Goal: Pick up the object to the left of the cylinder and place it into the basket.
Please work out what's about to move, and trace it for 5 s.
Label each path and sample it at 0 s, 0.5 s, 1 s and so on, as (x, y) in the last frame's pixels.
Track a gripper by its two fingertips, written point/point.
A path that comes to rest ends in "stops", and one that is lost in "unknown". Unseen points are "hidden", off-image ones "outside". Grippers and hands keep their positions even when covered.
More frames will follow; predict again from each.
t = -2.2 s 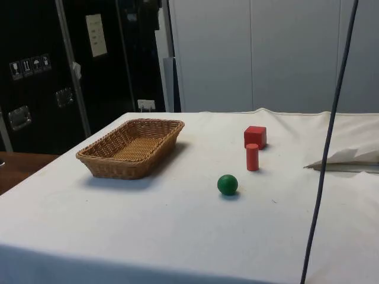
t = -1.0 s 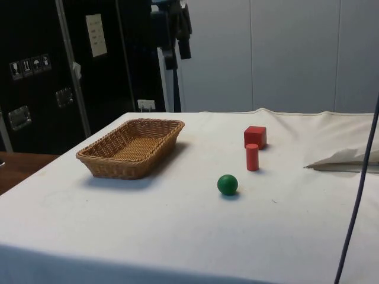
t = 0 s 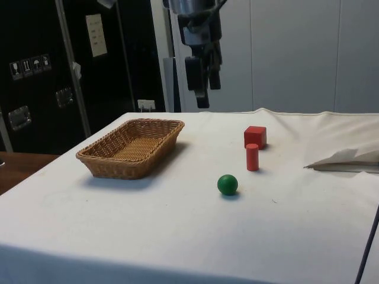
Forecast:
robot gripper: (203, 105)/(216, 86) (208, 115)/(220, 96) (211, 126)/(224, 107) (214, 140)/(226, 120) (217, 154)/(229, 133) (217, 165)/(228, 144) (216, 171)/(228, 150) (215, 175)/(226, 155) (215, 178)/(226, 157) (218, 182)/(229, 160) (222, 188)/(233, 166)

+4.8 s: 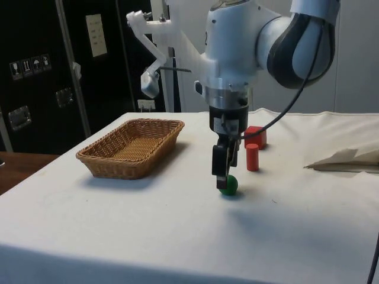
green ball: (227, 185) (227, 185) (227, 185) (227, 185) (221, 171) (209, 149) (194, 137) (176, 131) (161, 125) (146, 123) (138, 121)
robot gripper: (221, 186)/(233, 164) (223, 191)/(234, 169) (224, 192)/(233, 171) (225, 191)/(232, 176) (218, 178)/(225, 166) (205, 156)/(213, 145) (189, 144)/(198, 133) (171, 138)/(180, 127) (156, 131)/(166, 121) (140, 128)/(151, 120) (132, 126)/(144, 118)

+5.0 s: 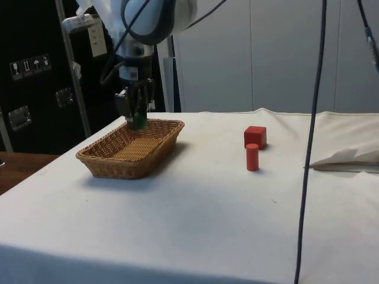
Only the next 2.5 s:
green ball: (138, 121) (137, 124) (137, 133) (138, 142) (137, 145) (135, 146)
robot gripper: (132, 126)/(144, 118) (131, 129)/(142, 121) (132, 138)/(143, 129) (132, 146)/(144, 136) (128, 146)/(146, 132) (126, 141)/(146, 128)

